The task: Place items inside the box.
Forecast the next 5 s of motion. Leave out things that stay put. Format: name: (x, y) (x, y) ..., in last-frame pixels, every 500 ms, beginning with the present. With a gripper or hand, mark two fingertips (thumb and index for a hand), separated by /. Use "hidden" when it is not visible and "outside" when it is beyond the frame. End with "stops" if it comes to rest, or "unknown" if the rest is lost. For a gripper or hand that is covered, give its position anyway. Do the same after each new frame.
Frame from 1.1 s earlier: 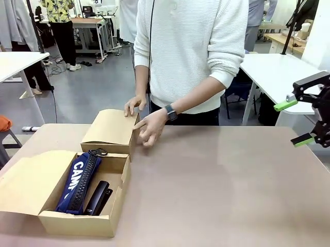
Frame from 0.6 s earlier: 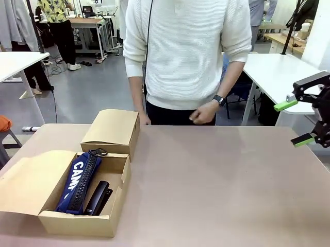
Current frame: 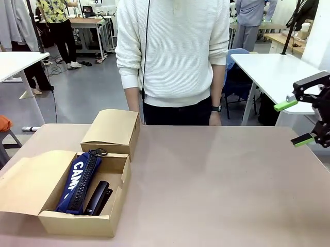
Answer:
brown cardboard box with hinged lid: (66, 191) (66, 191) (66, 191) (66, 191) (65, 191) (65, 190) (64, 186) (64, 180) (67, 180) (73, 183) (78, 186)
hand on the left: (141, 125)/(138, 131) (142, 125)/(139, 131) (150, 125)/(146, 132) (157, 125)/(153, 132) (162, 126)/(158, 133) (162, 126)/(157, 133) (162, 126)/(158, 133) (163, 126)/(159, 133) (164, 126)/(160, 133) stops
hand on the right: (210, 130)/(214, 135) (211, 131)/(216, 136) (215, 130)/(218, 136) (218, 129)/(221, 135) (220, 128)/(223, 134) (218, 128)/(221, 134) (218, 128)/(222, 134) (218, 128)/(221, 134) (218, 128)/(222, 134) (220, 127)/(223, 134) (221, 127)/(225, 134)
robot's left gripper: outside outside (0, 203)/(9, 182) outside/(2, 182) outside/(1, 182) (1, 200)/(11, 179) (10, 183)/(22, 160) (6, 168)/(19, 144) (49, 150)/(61, 127) (92, 176)/(103, 154) (100, 186)/(111, 164)

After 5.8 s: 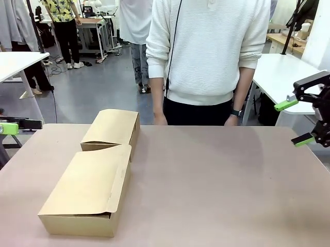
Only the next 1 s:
robot's left gripper: (30, 136)/(51, 124) (30, 136)/(51, 124) (12, 131)/(36, 125)

